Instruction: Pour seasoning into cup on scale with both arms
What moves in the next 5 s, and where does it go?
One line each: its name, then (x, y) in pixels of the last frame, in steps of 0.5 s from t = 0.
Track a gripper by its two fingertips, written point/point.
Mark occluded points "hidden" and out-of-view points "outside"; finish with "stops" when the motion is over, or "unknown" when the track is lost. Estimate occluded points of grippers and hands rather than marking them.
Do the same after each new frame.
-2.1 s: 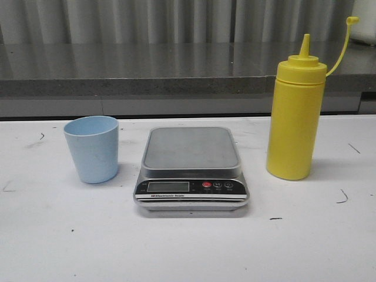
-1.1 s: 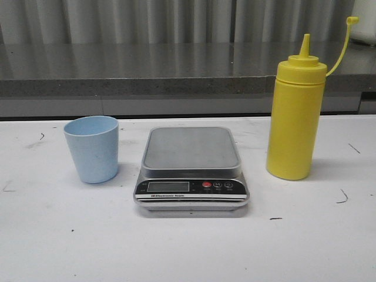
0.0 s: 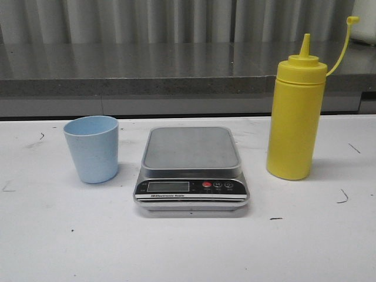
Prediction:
light blue plastic cup: (93, 149) (93, 149) (93, 149) (93, 149) (93, 149) (94, 148) (103, 136) (138, 77) (169, 106) (181, 119) (180, 119)
robot's left gripper: outside outside outside outside (35, 108)/(69, 110) (65, 140)/(94, 143) (81, 140)/(83, 140) (121, 69)/(123, 69) (164, 108)/(165, 108) (165, 111)/(168, 111) (145, 63)/(166, 65)

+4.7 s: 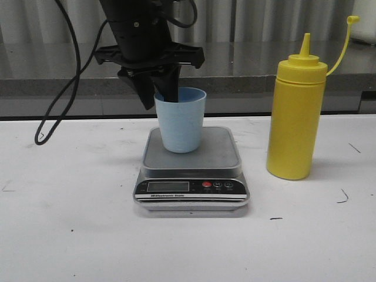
robot's left gripper: (158, 111)/(174, 112) (116, 5)/(140, 5) outside outside outside stops
robot's right gripper: outside outside outside outside outside outside outside (319, 122)/(369, 113) (278, 136)/(322, 129) (263, 126)/(303, 122) (254, 113)/(289, 109)

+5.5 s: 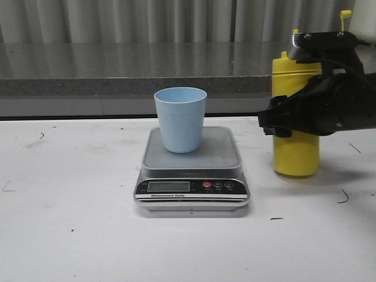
yellow squeeze bottle: (297, 110) (308, 49) (279, 48) (278, 47) (277, 47) (273, 47) (331, 34) (358, 48) (339, 79) (321, 97) (315, 105)
robot's right gripper: (260, 115)/(288, 111) (276, 69)/(297, 48) (268, 71)/(265, 42) (268, 65)/(253, 38) (272, 64)/(257, 36) (256, 66)/(264, 34) (302, 28)/(335, 7) (322, 71)/(355, 60) (294, 96)/(321, 89) (276, 112)/(300, 106) (273, 111)/(303, 105)

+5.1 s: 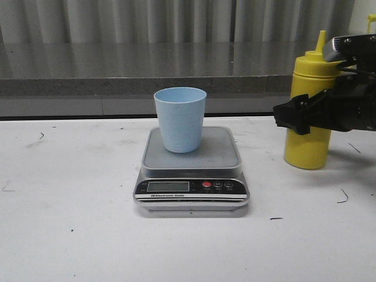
robot's right gripper: (275, 110)/(306, 104) (314, 118)/(355, 113) (367, 95)/outside outside outside outside outside stops

